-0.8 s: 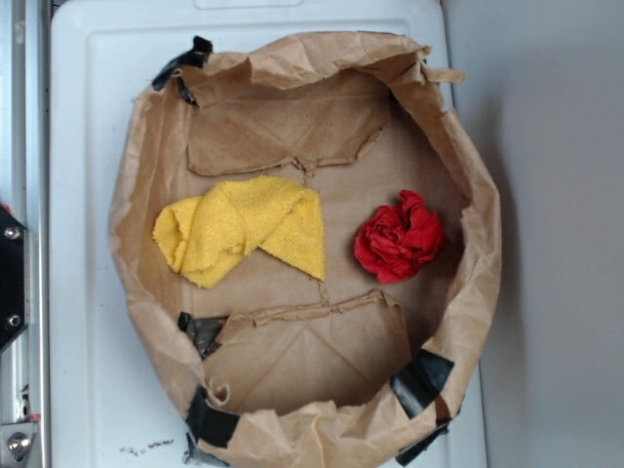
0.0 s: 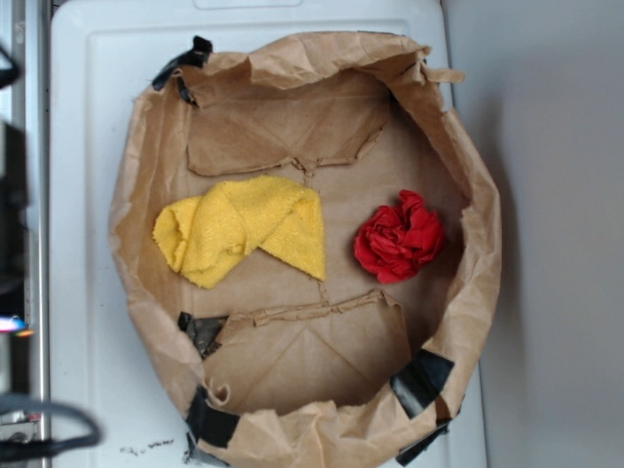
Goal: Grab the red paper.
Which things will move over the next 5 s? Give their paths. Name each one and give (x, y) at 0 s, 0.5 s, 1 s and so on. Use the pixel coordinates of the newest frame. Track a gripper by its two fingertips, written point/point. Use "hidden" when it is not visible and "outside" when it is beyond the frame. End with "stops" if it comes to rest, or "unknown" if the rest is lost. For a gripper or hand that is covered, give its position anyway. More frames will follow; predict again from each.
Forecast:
crumpled red paper: (399, 238) (399, 238) (399, 238) (399, 238) (399, 238) (399, 238) (399, 238) hidden hidden hidden (358, 135)
black robot gripper: outside (263, 281)/(271, 171) (263, 281)/(271, 171) (271, 253)/(281, 151) (296, 247)/(307, 151) (347, 275)/(357, 183) (390, 290)/(398, 201) (409, 283)/(415, 205) (398, 247)/(404, 177) (384, 207)/(389, 143) (369, 168)/(374, 109)

